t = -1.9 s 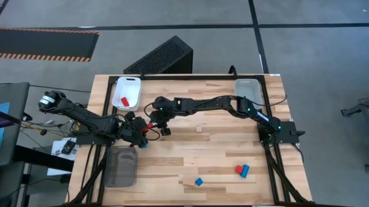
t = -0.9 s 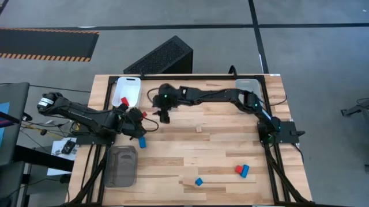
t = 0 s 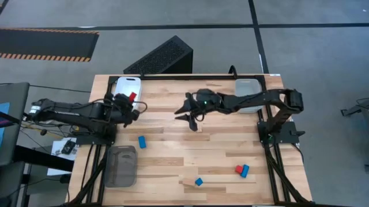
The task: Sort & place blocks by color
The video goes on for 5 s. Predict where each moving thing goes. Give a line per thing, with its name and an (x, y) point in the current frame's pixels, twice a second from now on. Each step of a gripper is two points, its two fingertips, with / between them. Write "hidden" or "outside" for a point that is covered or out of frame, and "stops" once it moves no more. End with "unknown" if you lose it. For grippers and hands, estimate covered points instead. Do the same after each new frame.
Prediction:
robot's left gripper: (130, 98)/(133, 99) (124, 92)/(127, 93) (124, 94)/(128, 95) (124, 93)/(129, 95) (130, 98)/(135, 100) (135, 107)/(140, 110) (138, 107)/(142, 112) (142, 111)/(145, 116) (157, 128)/(158, 134) (165, 141)/(165, 147) (170, 143)/(169, 151)
robot's right gripper: (175, 119)/(174, 114) (176, 126)/(177, 121) (176, 127)/(177, 121) (177, 130)/(179, 125) (181, 143)/(183, 137) (192, 151)/(195, 146) (195, 148)/(198, 143) (195, 148)/(198, 143) (202, 153)/(203, 150) (226, 162)/(229, 156) (240, 169)/(244, 160)

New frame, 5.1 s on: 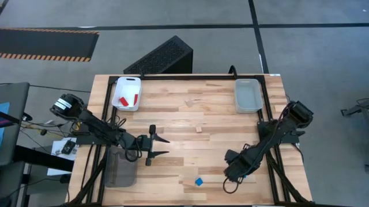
red cube: hidden hidden hidden hidden hidden hidden (194, 150) (165, 131) (139, 116) (134, 108) (137, 101)
robot's left gripper: (170, 143)/(169, 151) (170, 141)/(169, 151) (170, 141)/(169, 151) (170, 141)/(169, 151) (170, 140)/(170, 150) (170, 138)/(170, 148) (159, 123)/(163, 132) (142, 111)/(147, 120) (132, 102)/(138, 109) (131, 101)/(137, 109) (131, 99)/(137, 106)
robot's right gripper: (240, 170)/(244, 161) (237, 171)/(241, 162) (238, 172)/(242, 163) (243, 172)/(246, 163) (239, 171)/(242, 163) (235, 169)/(237, 165) (202, 158)/(204, 154) (161, 130)/(163, 126) (137, 117)/(139, 113) (132, 108)/(134, 104) (134, 102)/(137, 99)

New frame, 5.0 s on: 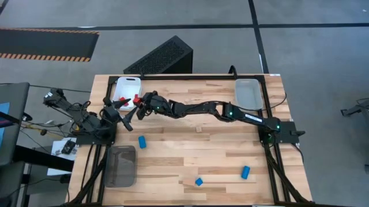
red cube: (137, 101) (139, 117) (148, 125) (156, 131) (160, 140) (160, 143) (160, 141) (160, 141) (160, 141) (156, 133) (143, 105)
robot's left gripper: (131, 99)/(137, 106) (132, 102)/(138, 109) (135, 113)/(138, 120) (140, 119)/(143, 127) (150, 132)/(151, 141) (154, 134)/(157, 145) (159, 137)/(161, 149) (161, 140)/(162, 149) (161, 140)/(162, 146) (157, 129)/(158, 134) (138, 98)/(143, 101)
robot's right gripper: (134, 102)/(137, 99) (136, 120)/(138, 116) (145, 128)/(147, 122) (153, 138)/(154, 132) (158, 143)/(157, 138) (158, 146)/(158, 141) (158, 144)/(158, 140) (158, 144)/(157, 140) (158, 145)/(157, 140) (158, 140)/(159, 133) (172, 140)/(176, 132)

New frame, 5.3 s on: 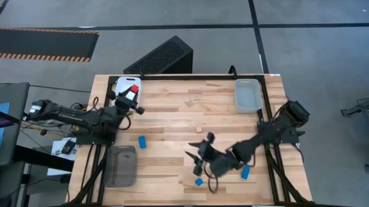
red cube: (134, 89) (133, 93) (130, 97) hidden hidden hidden (131, 98) stops
robot's left gripper: (133, 87)/(137, 89) (130, 88)/(133, 90) (128, 97)/(132, 98) (128, 91)/(131, 92) (129, 92)/(133, 94) (130, 95)/(134, 97) (128, 91)/(133, 93) (151, 100)/(154, 105) (155, 124)/(155, 131) (158, 128)/(158, 135) (160, 127)/(160, 135)
robot's right gripper: (185, 151)/(189, 142) (194, 156)/(198, 148) (195, 153)/(199, 145) (195, 153)/(199, 145) (195, 154)/(199, 147) (196, 155)/(200, 148) (195, 153)/(200, 146) (192, 153)/(196, 146) (191, 156)/(195, 150) (236, 177)/(240, 170) (254, 178)/(249, 170)

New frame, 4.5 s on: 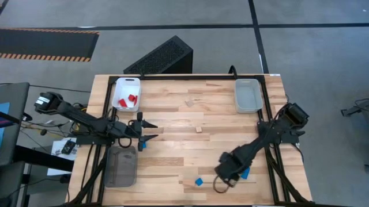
blue cylinder: (245, 172) hidden hidden hidden (221, 172) (207, 169) (185, 162) (165, 162) (159, 154) (156, 143) (156, 141)
robot's left gripper: (158, 128)/(158, 135) (160, 127)/(160, 135) (160, 127)/(160, 135) (160, 127)/(160, 135) (160, 127)/(160, 135) (160, 131)/(160, 139) (160, 135)/(160, 144) (158, 140)/(158, 148) (157, 137)/(157, 146) (152, 134)/(152, 143) (151, 134)/(151, 143)
robot's right gripper: (236, 177)/(240, 170) (254, 178)/(249, 170) (253, 170)/(245, 163) (249, 173)/(244, 168) (236, 174)/(234, 170) (209, 170)/(208, 165) (184, 166)/(184, 161) (165, 166)/(165, 160) (152, 161)/(152, 155) (152, 150)/(153, 144) (155, 144)/(157, 138)

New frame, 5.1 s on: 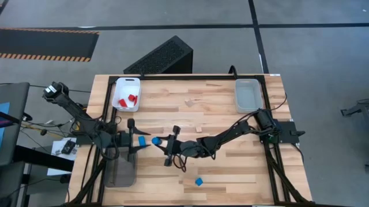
blue cylinder: (156, 141) (156, 141) (156, 141) (156, 141) (156, 141) (156, 138) (147, 138) (133, 150) hidden hidden hidden
robot's left gripper: (151, 135)/(151, 144) (156, 136)/(156, 147) (157, 136)/(157, 145) (160, 138)/(159, 144) (160, 138)/(160, 144) (160, 134)/(160, 139) (155, 131)/(156, 135) (135, 153)/(134, 157) (124, 159)/(125, 163) (122, 159)/(123, 163) (120, 152)/(123, 161)
robot's right gripper: (155, 144)/(157, 138) (155, 145)/(156, 139) (155, 145)/(156, 139) (154, 146)/(156, 139) (154, 146)/(155, 140) (154, 145)/(157, 136) (164, 142)/(168, 134) (171, 148)/(175, 140) (173, 151)/(177, 143) (173, 152)/(177, 144) (177, 153)/(181, 144)

